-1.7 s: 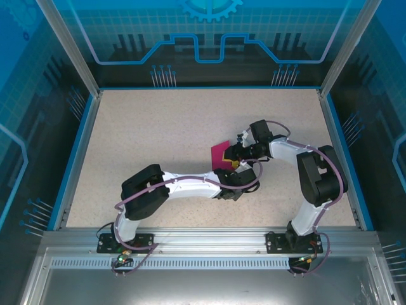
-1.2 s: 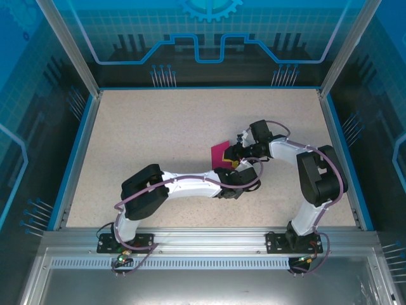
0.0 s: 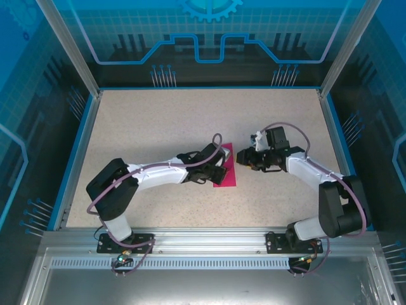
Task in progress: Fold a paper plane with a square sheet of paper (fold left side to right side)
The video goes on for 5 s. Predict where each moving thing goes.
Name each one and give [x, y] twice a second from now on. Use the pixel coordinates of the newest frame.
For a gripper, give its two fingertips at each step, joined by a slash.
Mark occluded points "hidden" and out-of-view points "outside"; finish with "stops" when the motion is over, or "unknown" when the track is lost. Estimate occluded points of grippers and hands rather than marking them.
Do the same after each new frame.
robot's left gripper: [222, 174]/[222, 174] [217, 168]/[217, 168] [214, 169]/[214, 169] stops
robot's right gripper: [235, 160]/[240, 163] [235, 181]/[235, 181] [236, 183]/[236, 183] [236, 183]/[236, 183] [236, 183]/[236, 183] [236, 183]/[236, 183] [236, 183]/[236, 183] [236, 183]/[236, 183] [227, 171]/[227, 171] [221, 165]/[221, 165] [222, 167]/[222, 167]

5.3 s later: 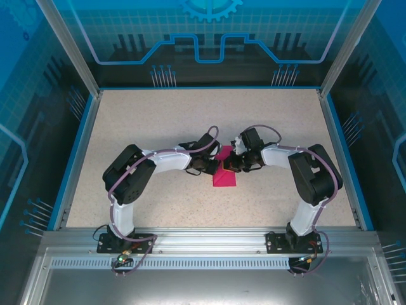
robot's left gripper: [214, 169]/[214, 169] [214, 168]/[214, 168] [214, 168]/[214, 168] [212, 166]/[215, 168] [220, 170]/[223, 171] [223, 180]/[225, 180] [220, 182]/[222, 182] [218, 183]/[220, 183] [215, 185]/[216, 185] [210, 187]/[210, 187] [215, 183]/[216, 183]

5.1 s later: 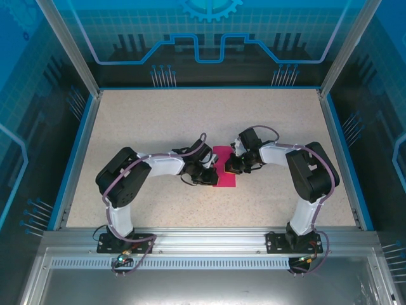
robot's left gripper: [215, 184]/[216, 184] [214, 184]/[216, 184] [214, 184]/[216, 184] [214, 184]/[215, 184] [214, 184]/[215, 184] [215, 184]/[216, 184] [216, 183]/[217, 183] [216, 183]/[217, 183] [215, 182]/[217, 182] [223, 177]/[224, 177] [221, 180]/[222, 180]
robot's right gripper: [225, 171]/[226, 171] [225, 170]/[225, 170] [221, 178]/[221, 178] [222, 177]/[223, 178] [226, 175]/[226, 175] [233, 170]/[233, 170] [238, 167]/[238, 167] [242, 160]/[242, 161] [230, 171]/[230, 171] stops

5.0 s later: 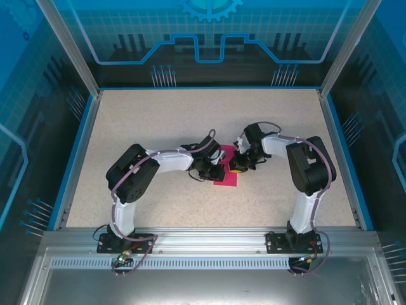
pink sheet of paper: [226, 165] [226, 166] [226, 166] [226, 166] [226, 166] [226, 166] [226, 164] [226, 152] [225, 140] [220, 122] [209, 119]
robot's left gripper: [221, 180]/[222, 180] [211, 185]/[212, 185] [207, 176]/[213, 176] [217, 166]/[224, 165] [214, 165]/[222, 165] [216, 166]/[222, 165] [218, 165]/[218, 165] [217, 165]/[218, 165] [197, 147]/[207, 146] [193, 129]/[201, 129] [203, 127]/[204, 128]
robot's right gripper: [230, 171]/[231, 171] [230, 171]/[231, 171] [232, 160]/[241, 162] [237, 165]/[248, 168] [238, 165]/[248, 168] [237, 165]/[248, 168] [234, 165]/[244, 169] [229, 167]/[235, 170] [230, 152]/[230, 152] [225, 123]/[225, 123] [216, 125]/[216, 125]

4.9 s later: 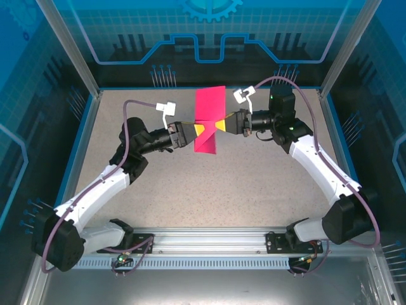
pink sheet of paper: [209, 119] [207, 123] [204, 142] [201, 161] [201, 172] [203, 170] stops
robot's left gripper: [201, 126]/[204, 127] [202, 132]/[202, 132] [203, 158]/[203, 158] [195, 171]/[195, 171] [204, 176]/[207, 177] [211, 173]/[222, 176] [190, 167]/[203, 166] [190, 172]/[201, 169] [191, 175]/[201, 171] stops
robot's right gripper: [217, 125]/[217, 125] [221, 127]/[222, 125] [263, 139]/[284, 142] [271, 144]/[294, 148] [267, 149]/[289, 153] [261, 151]/[281, 155] [235, 159]/[246, 160] [207, 150]/[216, 151] stops

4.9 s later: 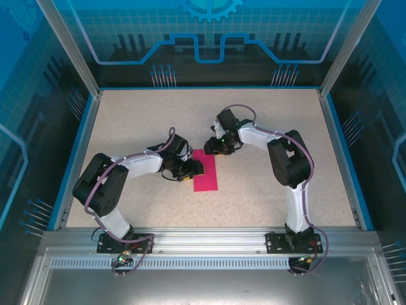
robot's left gripper: [192, 177]/[202, 174] [194, 177]/[200, 175] [197, 176]/[198, 176] [199, 176]/[199, 176] [198, 177]/[199, 177] [188, 172]/[195, 169] [202, 161]/[204, 160] [207, 168]/[209, 167] stops
robot's right gripper: [207, 154]/[215, 154] [212, 153]/[222, 153] [212, 184]/[225, 173] [203, 201]/[213, 183] [200, 190]/[202, 186] [203, 189]/[203, 189] [203, 189]/[203, 189] [204, 186]/[204, 186] [211, 180]/[211, 180] [212, 176]/[212, 176] [213, 176]/[213, 176]

